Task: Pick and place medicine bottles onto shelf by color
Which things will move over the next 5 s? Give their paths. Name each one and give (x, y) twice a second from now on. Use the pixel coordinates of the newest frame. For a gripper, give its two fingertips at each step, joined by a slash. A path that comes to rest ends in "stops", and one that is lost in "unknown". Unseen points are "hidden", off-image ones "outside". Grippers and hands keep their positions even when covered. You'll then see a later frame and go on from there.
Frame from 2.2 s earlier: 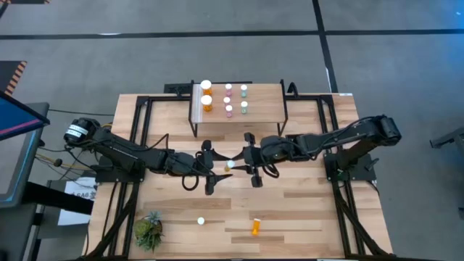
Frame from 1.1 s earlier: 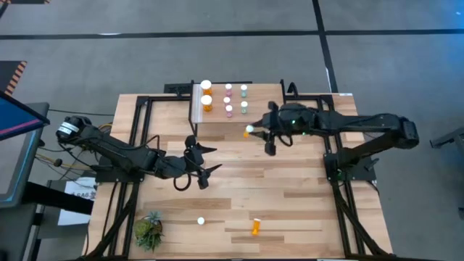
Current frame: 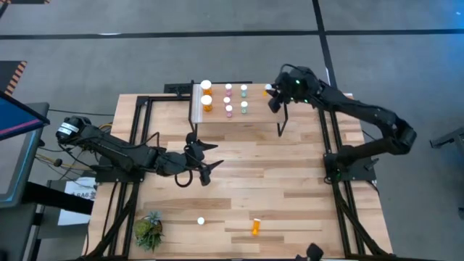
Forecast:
robot's left gripper: (218, 146)/(224, 160) (219, 148)/(223, 162) (219, 148)/(224, 162) (219, 148)/(224, 162) (219, 149)/(223, 163) (216, 149)/(221, 162) (215, 123)/(222, 135) (218, 97)/(227, 106) (226, 92)/(235, 100) (219, 93)/(230, 100) (223, 101)/(232, 108)
robot's right gripper: (266, 91)/(269, 86) (262, 92)/(266, 87) (261, 92)/(265, 88) (260, 94)/(266, 87) (270, 94)/(277, 86) (263, 121)/(267, 110) (261, 123)/(266, 111) (262, 124)/(266, 112) (265, 131)/(268, 119) stops

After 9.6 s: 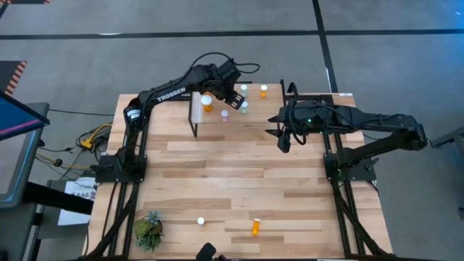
robot's left gripper: (229, 95)/(233, 98) (228, 93)/(235, 98) (224, 87)/(231, 94) (223, 110)/(227, 121) (231, 110)/(234, 119) (230, 113)/(233, 122) (223, 108)/(228, 116) stops

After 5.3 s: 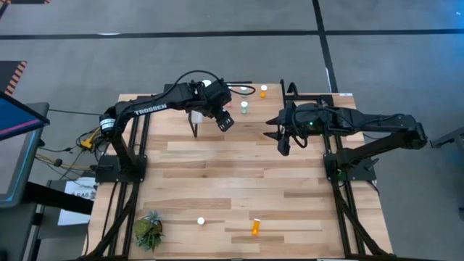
robot's left gripper: (222, 110)/(228, 116) (221, 108)/(229, 117) (224, 111)/(231, 120) (224, 112)/(229, 119) (225, 112)/(228, 115) (229, 109)/(232, 112) (229, 107)/(232, 111) (231, 111)/(233, 115) (230, 110)/(233, 114) (230, 108)/(235, 115) (232, 100)/(239, 110)

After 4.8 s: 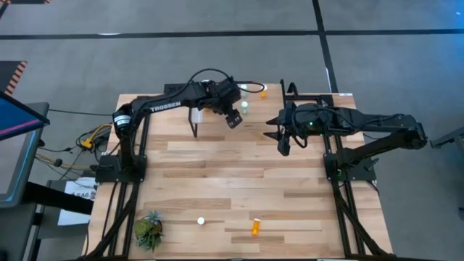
robot's left gripper: (230, 106)/(236, 114) (228, 93)/(236, 104) (232, 102)/(239, 117) (234, 128)/(240, 145) (217, 134)/(224, 149) (208, 177)/(208, 192) (210, 199)/(209, 214) (206, 205)/(204, 219) (204, 207)/(203, 222) (204, 211)/(203, 226) (203, 213)/(202, 228)
robot's right gripper: (263, 134)/(266, 123) (263, 134)/(266, 123) (265, 139)/(267, 129) (264, 147)/(266, 136) (264, 152)/(265, 141) (262, 151)/(263, 140) (262, 151)/(263, 140) (262, 146)/(264, 134) (268, 165)/(268, 152) (275, 162)/(275, 150) (273, 162)/(274, 150)

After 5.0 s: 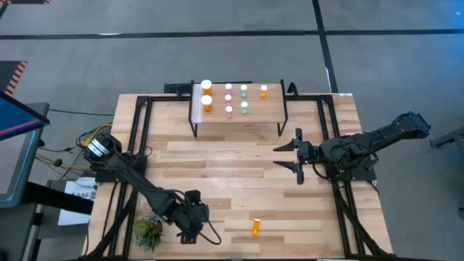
robot's left gripper: (203, 213)/(202, 228) (204, 214)/(203, 226) (203, 215)/(203, 224) (206, 214)/(206, 220) (205, 212)/(204, 220) (192, 206)/(193, 220) (194, 207)/(193, 218) (195, 207)/(194, 220) (203, 211)/(201, 224) (205, 212)/(204, 224) (206, 214)/(205, 219)

